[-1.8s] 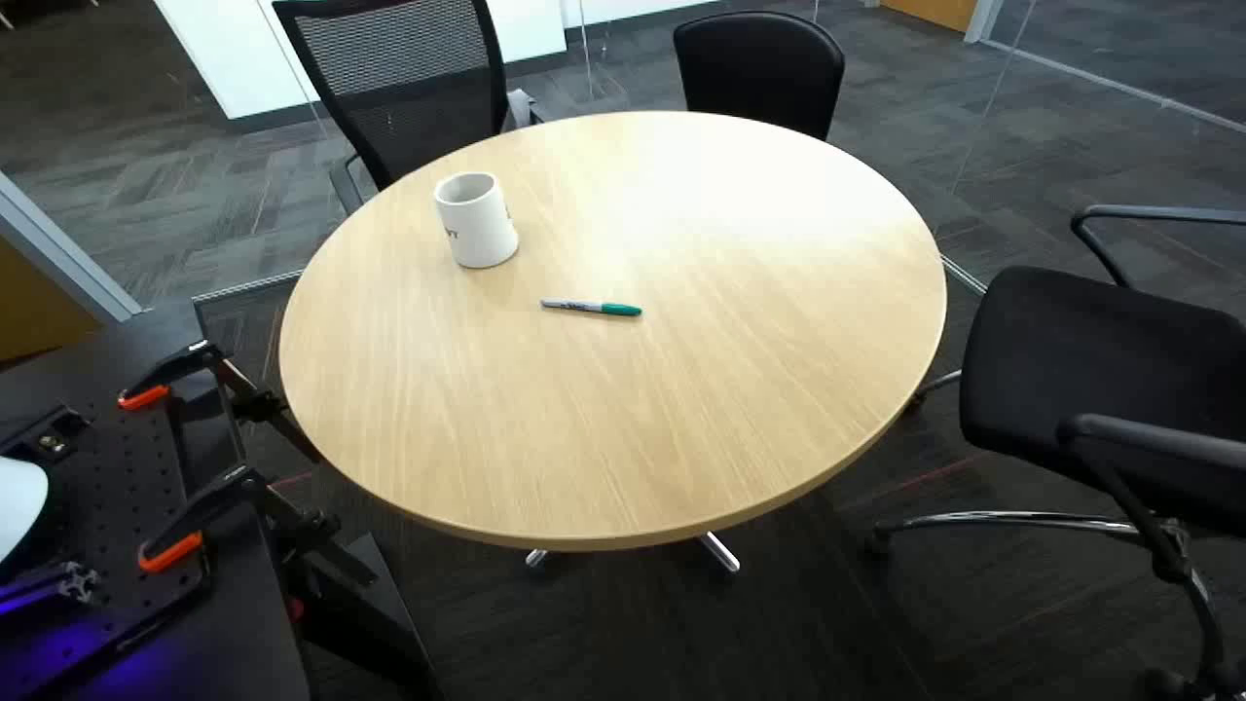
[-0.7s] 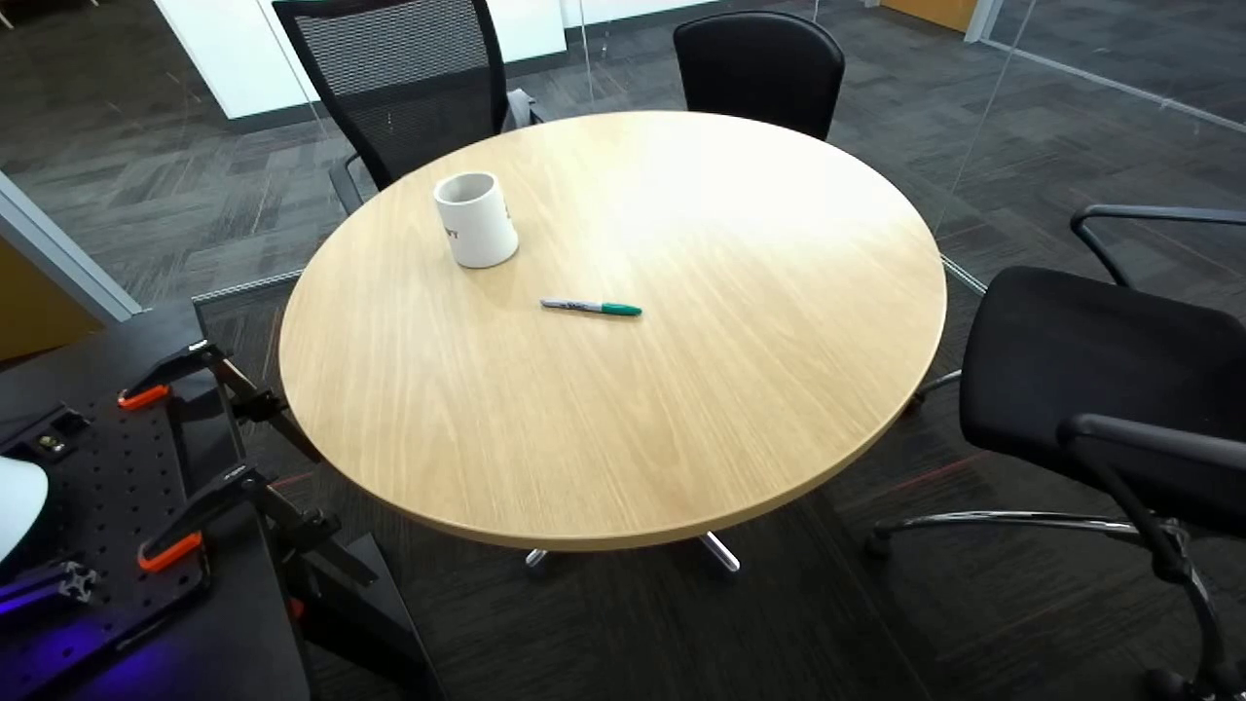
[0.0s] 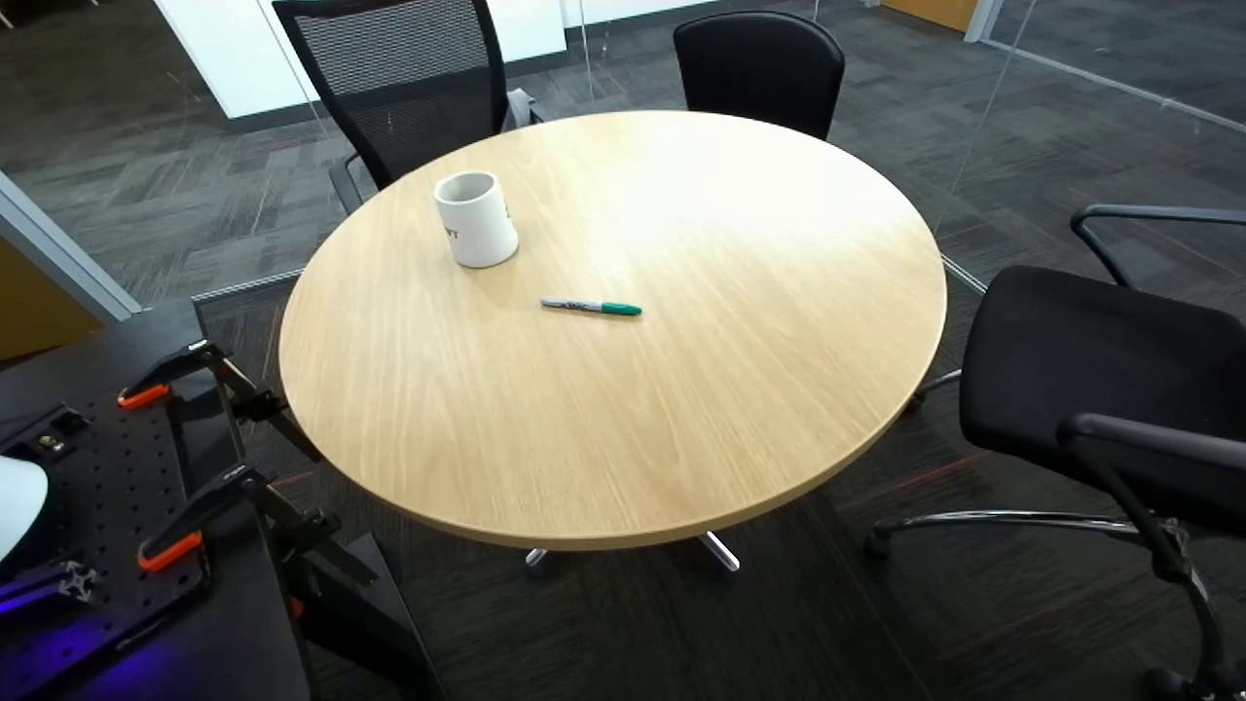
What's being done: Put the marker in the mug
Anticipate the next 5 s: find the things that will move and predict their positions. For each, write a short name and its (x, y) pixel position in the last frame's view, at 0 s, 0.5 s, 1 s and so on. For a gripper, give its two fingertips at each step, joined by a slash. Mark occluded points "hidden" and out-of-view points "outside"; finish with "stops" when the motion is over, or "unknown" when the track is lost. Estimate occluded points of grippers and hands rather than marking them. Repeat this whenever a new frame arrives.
gripper: outside outside outside (429, 66)/(444, 18) (492, 173)/(509, 123) (514, 218)/(534, 168) (516, 222)/(535, 172) (529, 244)/(547, 198) (567, 273)/(584, 225) (584, 296)/(601, 248) (592, 313)/(608, 268)

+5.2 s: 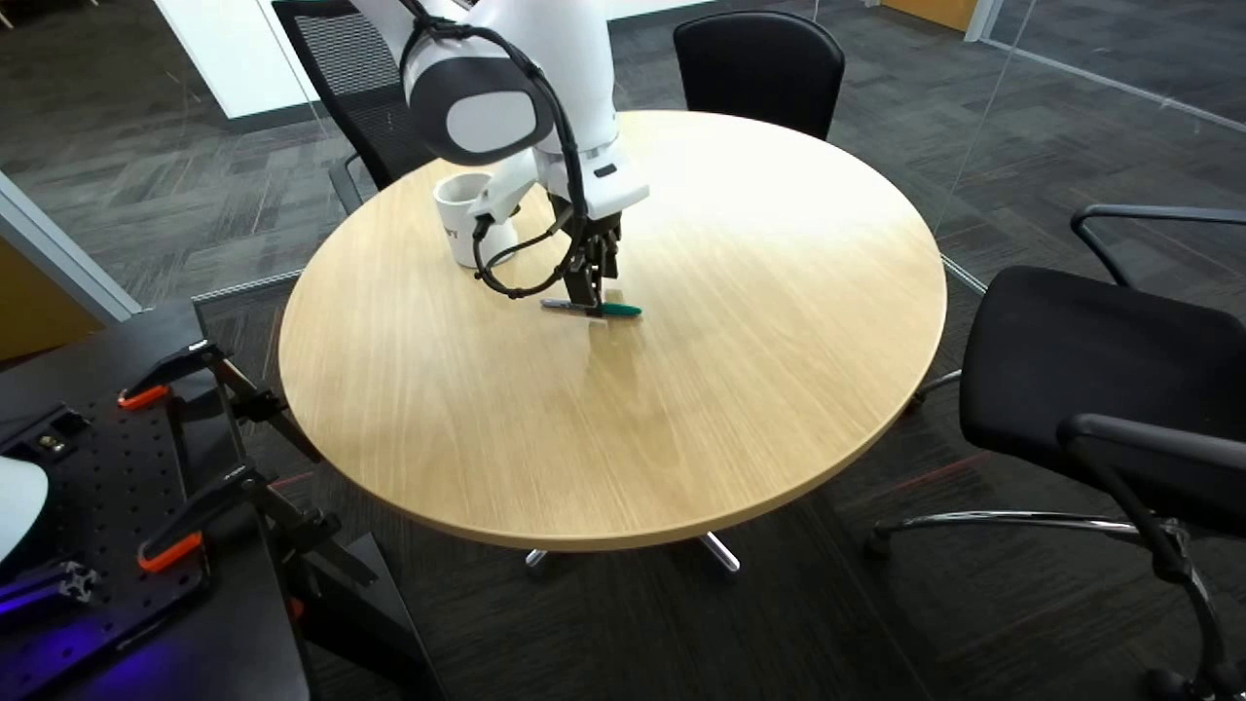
green-capped marker: (592, 308) (597, 299) (594, 281) (555, 240) (500, 200) (464, 161) (463, 156) (478, 131) (467, 111) (461, 83) (453, 72)
gripper: (596, 314)/(609, 278) (608, 306)/(611, 296) (608, 293)/(611, 286) (572, 242)/(573, 235) (522, 205)/(521, 200) (488, 156)/(484, 153) (490, 155)/(486, 152) (504, 125)/(496, 122) (487, 105)/(476, 103) (473, 72)/(461, 71) (463, 60)/(451, 59)

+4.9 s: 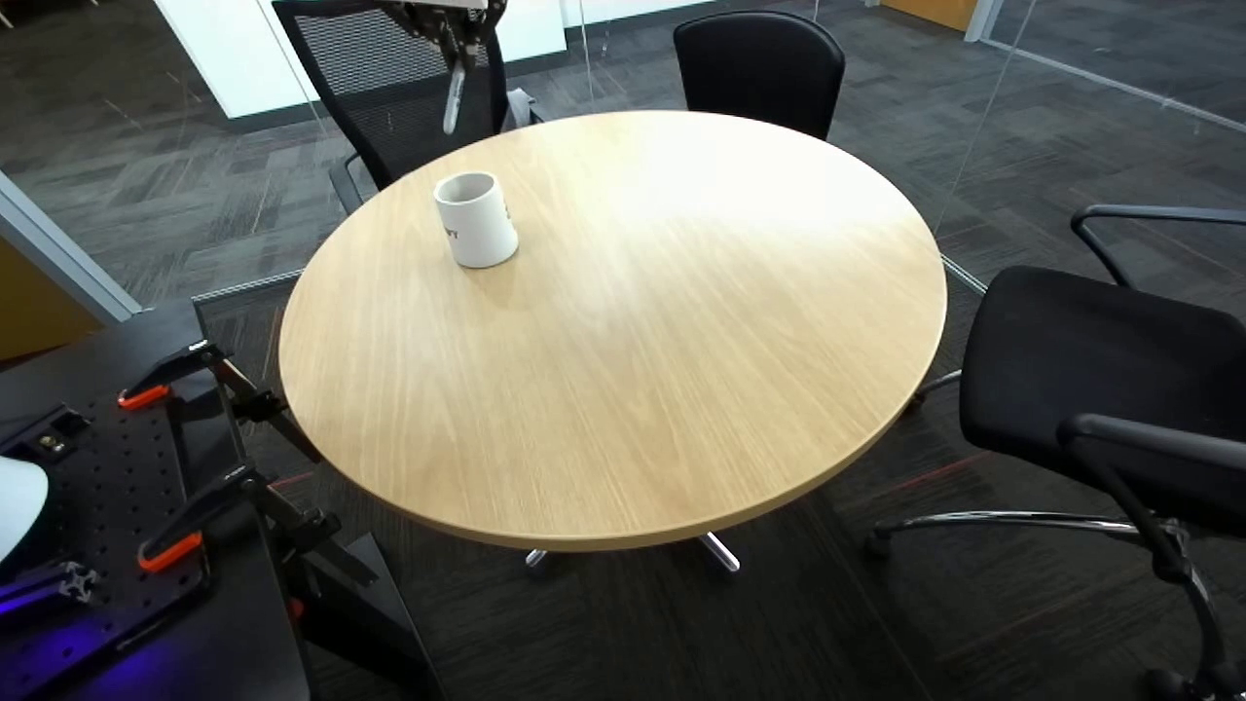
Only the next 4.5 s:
green-capped marker: (460, 80) (437, 53) (413, 62) (417, 77) (427, 99) (436, 123) (460, 167) (476, 208) stops
gripper: (471, 70)/(458, 69) (439, 40)/(427, 41) (407, 43)/(395, 45) (416, 66)/(405, 69) (430, 88)/(419, 90) (436, 111)/(426, 112) (453, 117)/(429, 121) (474, 104)/(417, 113) (440, 11)/(375, 32) outside

